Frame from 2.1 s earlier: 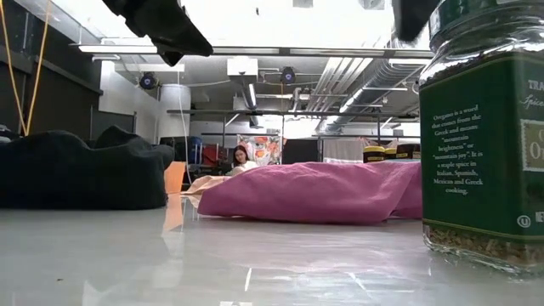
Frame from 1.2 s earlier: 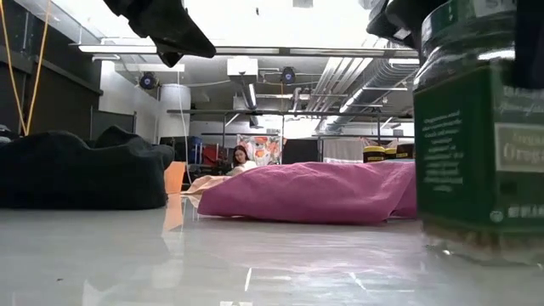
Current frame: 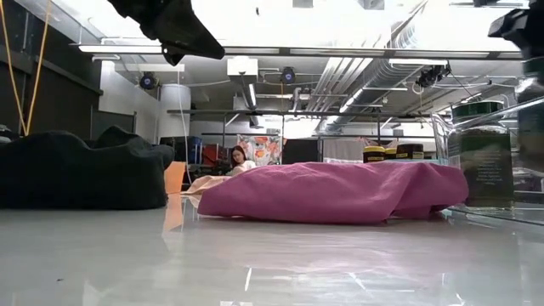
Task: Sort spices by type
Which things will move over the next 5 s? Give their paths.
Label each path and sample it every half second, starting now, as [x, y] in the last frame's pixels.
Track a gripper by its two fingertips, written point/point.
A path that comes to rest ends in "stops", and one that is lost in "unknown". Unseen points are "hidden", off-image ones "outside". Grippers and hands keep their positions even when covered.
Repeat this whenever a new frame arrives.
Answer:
green-labeled oregano jar: [537, 116] [524, 117] [526, 143] [527, 158] stops
green-labeled oregano jar: [480, 156] [468, 156] stops
pink cloth: [334, 193] [323, 193] stops
robot's left gripper: [222, 55]/[222, 55] [222, 55]/[222, 55] [222, 55]/[222, 55] [223, 54]/[223, 54] [223, 54]/[223, 54] [221, 57]/[221, 57] [214, 66]/[214, 66] stops
robot's right gripper: outside/[542, 103] [541, 103]/[507, 101] outside/[524, 133] outside/[517, 138] outside/[502, 137] outside/[507, 105] outside outside [529, 147]/[529, 147] [542, 119]/[542, 119] [467, 121]/[467, 121]

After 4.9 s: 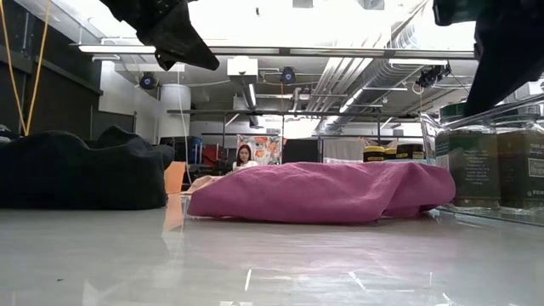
robot's left gripper: [217, 66]/[217, 66] [217, 66]/[217, 66] [216, 66]/[216, 66] [216, 67]/[216, 67] [216, 67]/[216, 67] [214, 58]/[214, 58] outside [151, 19]/[151, 19] [146, 41]/[146, 41] [139, 42]/[139, 42] [153, 72]/[153, 72]
robot's right gripper: [467, 118]/[467, 118] [478, 130]/[478, 130] [526, 120]/[526, 120] outside [527, 174]/[527, 174] outside [532, 42]/[532, 42] [508, 36]/[508, 36] outside [435, 21]/[435, 21] [413, 69]/[413, 69]

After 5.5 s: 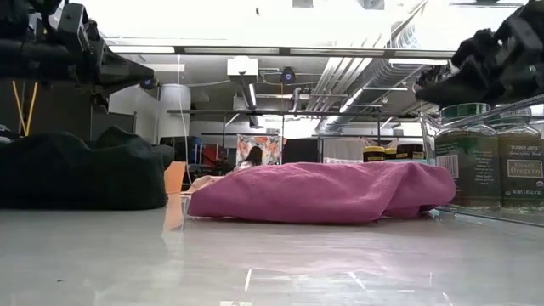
robot's left gripper: [153, 73]/[153, 73] [153, 74]/[153, 74] [153, 74]/[153, 74] [153, 74]/[153, 74] [144, 76]/[144, 76] stops
robot's right gripper: [415, 92]/[415, 92] [422, 123]/[422, 123] [422, 124]/[422, 124] [422, 124]/[422, 124] [422, 124]/[422, 124] [422, 124]/[422, 124] [423, 124]/[423, 124] [423, 123]/[423, 124] [423, 123]/[423, 124] [436, 68]/[436, 68] [438, 70]/[438, 70]

